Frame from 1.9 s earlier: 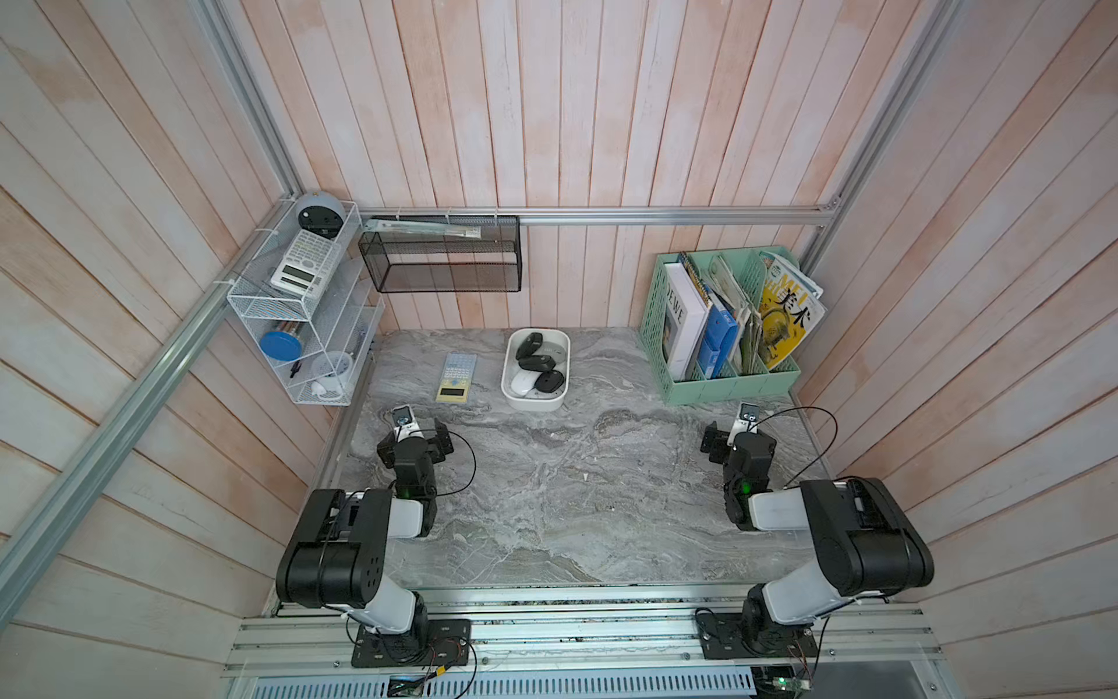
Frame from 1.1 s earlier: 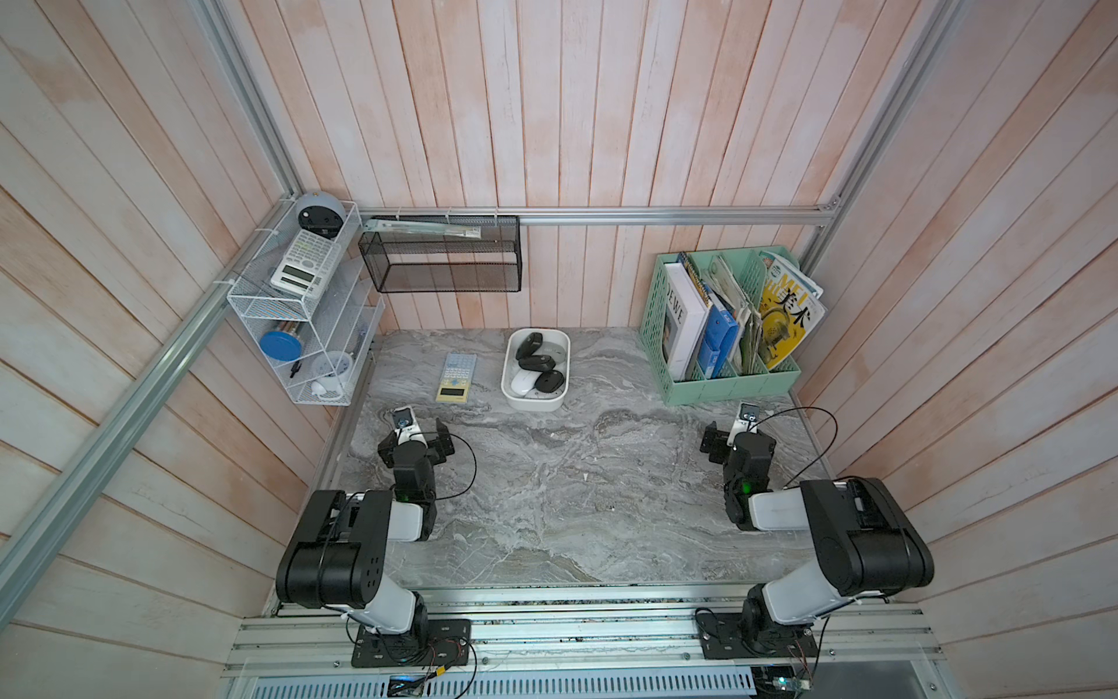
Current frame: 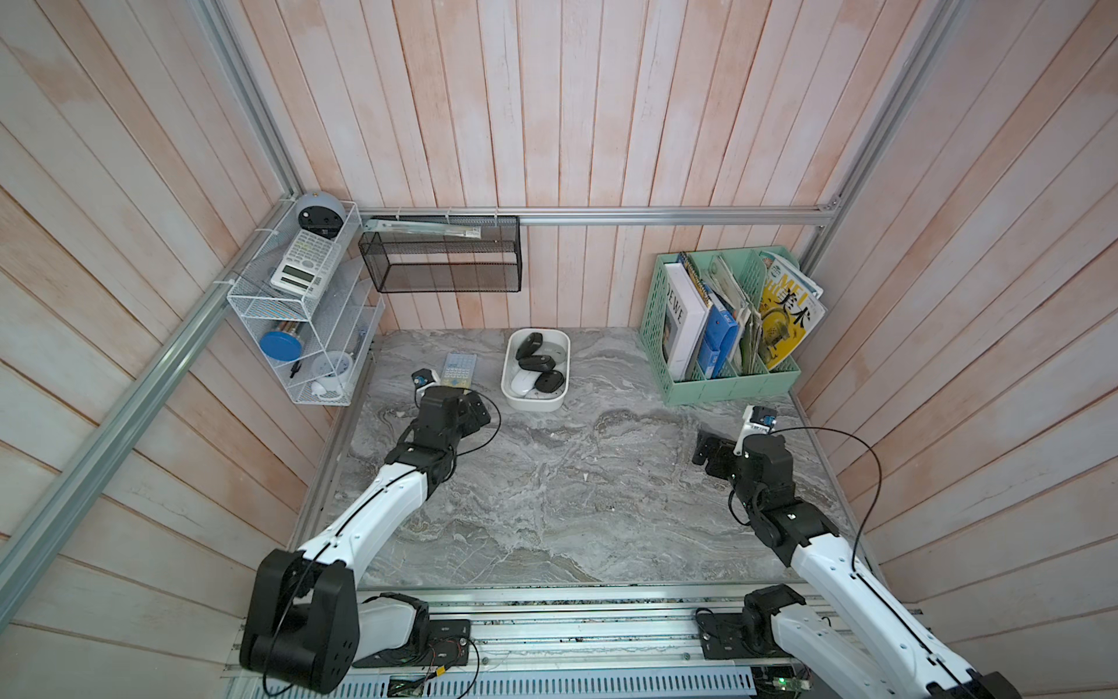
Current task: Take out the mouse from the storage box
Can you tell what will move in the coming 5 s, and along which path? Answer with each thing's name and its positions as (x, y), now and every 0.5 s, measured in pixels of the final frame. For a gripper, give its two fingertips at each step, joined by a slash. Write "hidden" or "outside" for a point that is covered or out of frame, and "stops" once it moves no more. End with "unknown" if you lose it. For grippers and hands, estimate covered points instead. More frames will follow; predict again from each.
white storage box: (536, 365) (536, 365) (536, 365) (536, 365) (531, 368) (534, 381) (551, 415) (596, 458) (596, 467) stops
black mouse: (536, 363) (536, 363) (536, 363) (536, 363) (531, 365) (534, 378) (553, 413) (597, 456) stops
black mouse: (529, 346) (529, 346) (529, 346) (529, 346) (524, 347) (531, 360) (556, 393) (610, 435) stops
black mouse: (548, 381) hidden hidden hidden hidden hidden hidden (596, 484) (596, 490) stops
white mouse: (524, 381) (524, 381) (524, 381) (524, 381) (518, 382) (520, 395) (534, 427) (575, 467) stops
grey mouse: (548, 351) (548, 351) (548, 351) (548, 351) (543, 353) (550, 366) (573, 404) (624, 454) (623, 461) stops
robot's left gripper: (440, 416)/(479, 398) (526, 371)/(568, 373) (547, 370)/(575, 375) (553, 380)/(572, 383) (559, 385)/(565, 386) (564, 404)/(567, 405) (576, 442)/(579, 444) (608, 502)/(611, 505) (585, 490)/(615, 513) (509, 510)/(548, 508) (532, 506)/(567, 500)
robot's right gripper: (700, 432)/(743, 444) (680, 450)/(720, 461) (677, 448)/(716, 459) (677, 448)/(714, 459) (678, 448)/(714, 459) (679, 447)/(716, 459) (683, 447)/(720, 458) (685, 446)/(723, 458) (673, 446)/(710, 456) (633, 426)/(668, 432) (609, 434)/(642, 438)

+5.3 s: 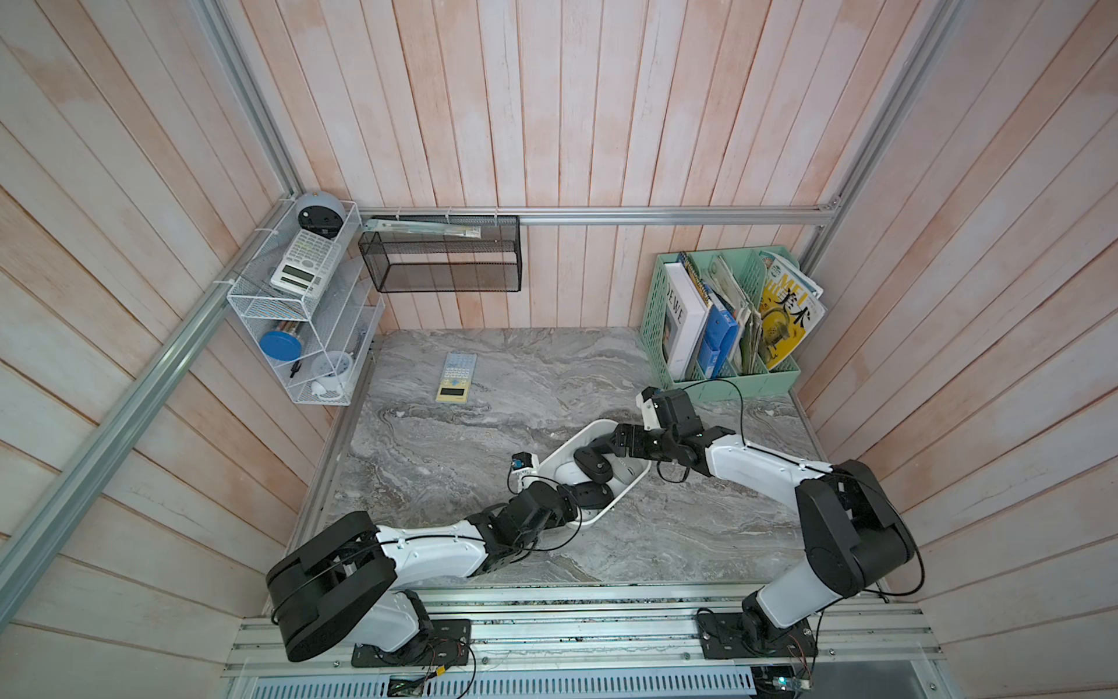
white storage box: (590, 474) (585, 471) (589, 462) (593, 455) stops
black mouse: (590, 495) (577, 493) (575, 480) (577, 471) stops
white mouse: (571, 474) (569, 467) (571, 456) (575, 448) stops
robot's left gripper: (542, 499)/(575, 491) (534, 483)/(562, 474) (537, 470)/(565, 461) (543, 449)/(571, 439) (535, 444)/(571, 431) (473, 452)/(515, 444) stops
robot's right gripper: (607, 441)/(638, 445) (608, 463)/(639, 466) (611, 460)/(643, 466) (609, 456)/(641, 465) (616, 442)/(647, 454) (613, 443)/(649, 448) (584, 452)/(618, 453) (582, 450)/(612, 450) (582, 453)/(609, 453) (584, 452)/(609, 450) (586, 486)/(613, 479)

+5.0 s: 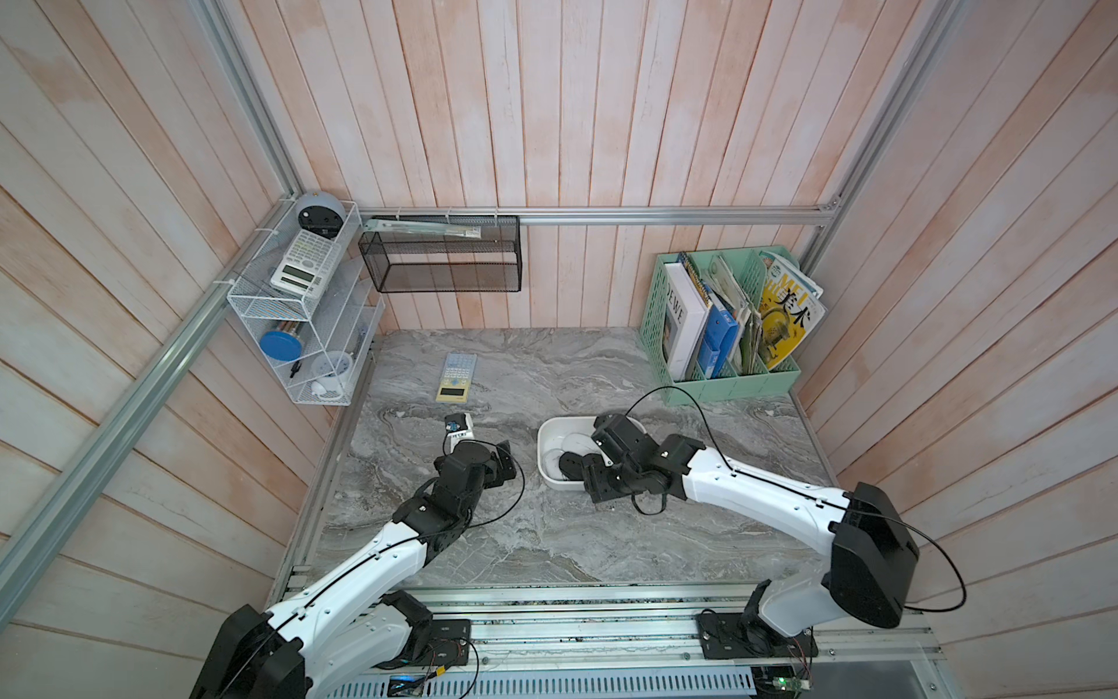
black mouse: (599, 475) (598, 519) (598, 529) stops
robot's left gripper: (464, 453)/(507, 444) (464, 453)/(507, 444) (463, 454)/(507, 445) (463, 455)/(507, 446) (501, 453)/(543, 440) (571, 466)/(604, 447) (607, 456)/(633, 438) (616, 455)/(639, 437) (614, 448)/(632, 433) (624, 443)/(635, 434) (625, 442)/(635, 435)
robot's right gripper: (586, 486)/(613, 479) (585, 532)/(612, 523) (586, 541)/(613, 531) (585, 536)/(622, 524) (645, 477)/(688, 475) (685, 480)/(728, 484) (682, 478)/(723, 482) stops

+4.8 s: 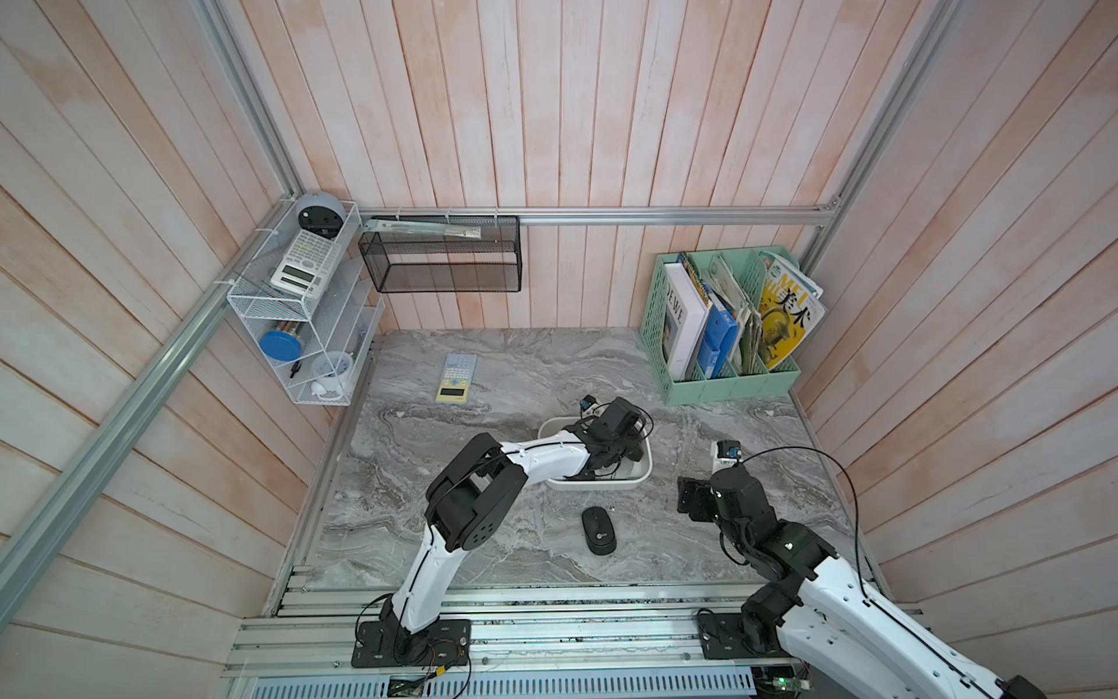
black mouse: (627, 444) (625, 440) (571, 433) (511, 453) (514, 470) stops
robot's left gripper: (625, 442)/(635, 434) (624, 435)/(634, 427) (568, 430)/(577, 421) (501, 453)/(508, 443) (509, 468)/(516, 459) (504, 473)/(518, 459) (470, 469)/(497, 449) (436, 472)/(475, 456) stops
robot's right gripper: (679, 479)/(719, 482) (678, 479)/(718, 482) (678, 478)/(717, 481) (676, 479)/(716, 481) (676, 479)/(715, 481) (675, 480)/(714, 481) (654, 479)/(694, 476) (575, 466)/(613, 450) (544, 462)/(581, 443) (551, 472)/(585, 453) (560, 471)/(584, 459)

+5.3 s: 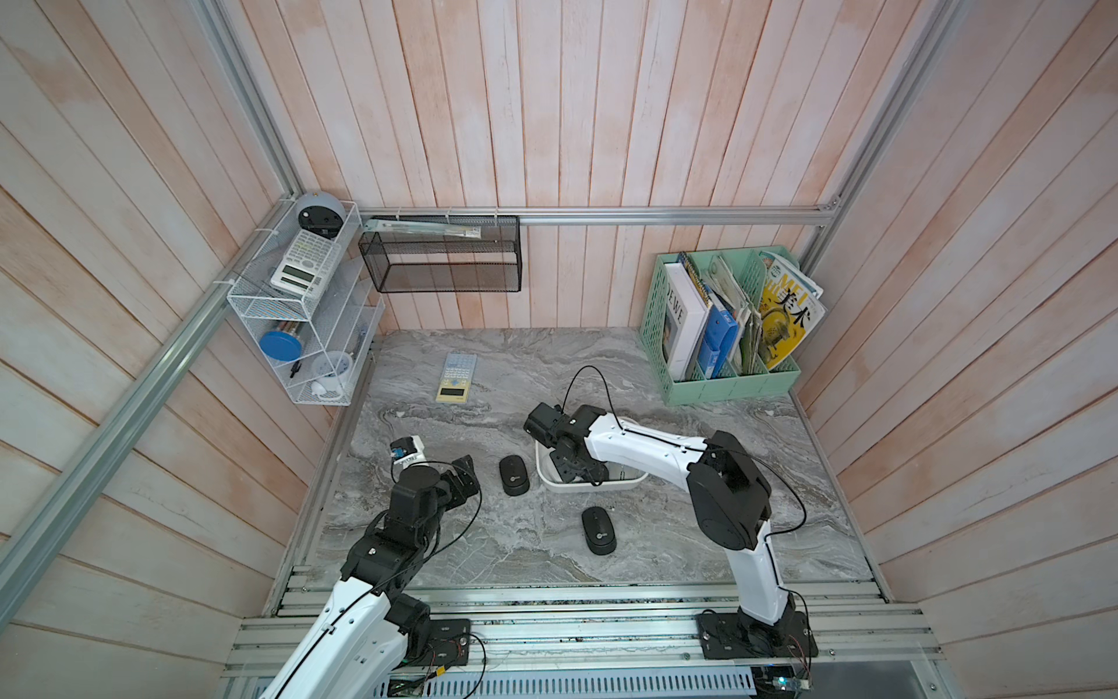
black mouse: (582, 467) (590, 467) (590, 467) (588, 462) (571, 483) (545, 523) stops
robot's left gripper: (428, 477)/(470, 459) (429, 477)/(470, 460) (428, 477)/(470, 460) (425, 476)/(466, 458) (406, 480)/(448, 458) (378, 492)/(420, 464) (370, 498)/(410, 468) (370, 498)/(410, 468) (371, 498)/(412, 468) (384, 492)/(426, 465) (448, 479)/(492, 462)
robot's right gripper: (571, 468)/(591, 457) (587, 465)/(607, 453) (595, 463)/(606, 456) (593, 446)/(605, 440) (558, 481)/(570, 471) (538, 522)/(548, 511) (541, 525)/(550, 514) (538, 526)/(551, 508) (526, 537)/(548, 511) (539, 518)/(569, 490) (632, 479)/(671, 466)

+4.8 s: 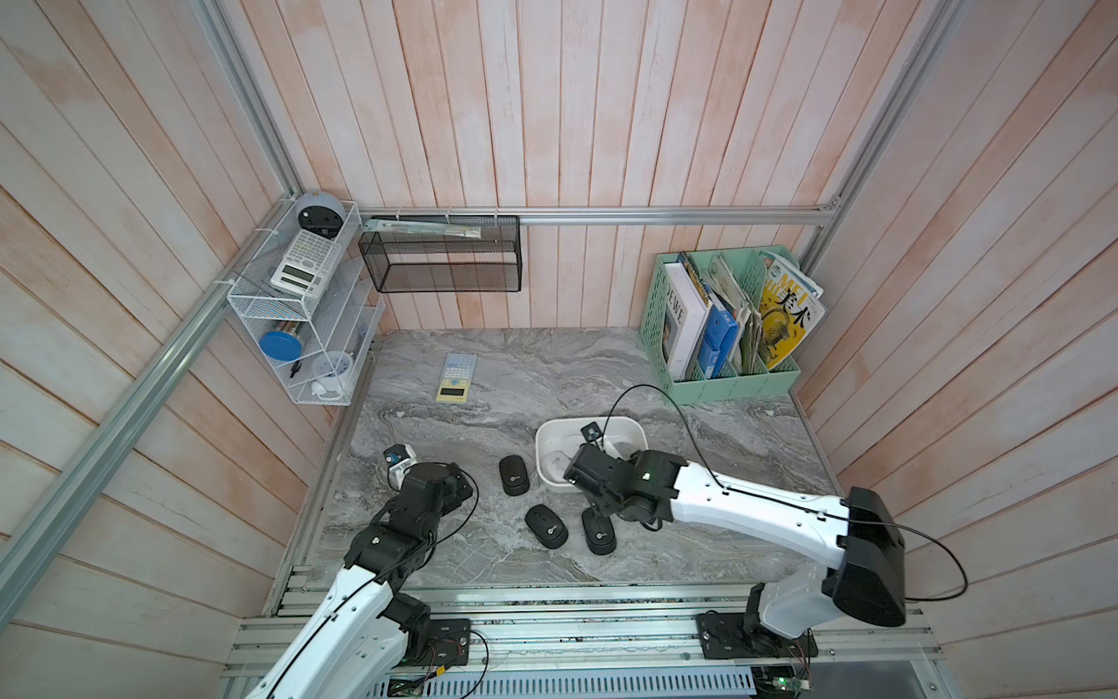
white mouse: (585, 447) hidden hidden hidden hidden (585, 447) (585, 447) (585, 447) (585, 444) (567, 429) (501, 419)
robot's left gripper: (416, 492)/(458, 469) (499, 461)/(547, 457) (559, 446)/(600, 467) (577, 437)/(606, 469) (574, 433)/(601, 465) (580, 434)/(603, 463) (576, 437)/(598, 464) (572, 440)/(588, 460) (574, 435)/(591, 454) (561, 419)/(583, 435) (482, 420)/(508, 421)
robot's right gripper: (596, 487)/(632, 467) (665, 481)/(705, 476) stops

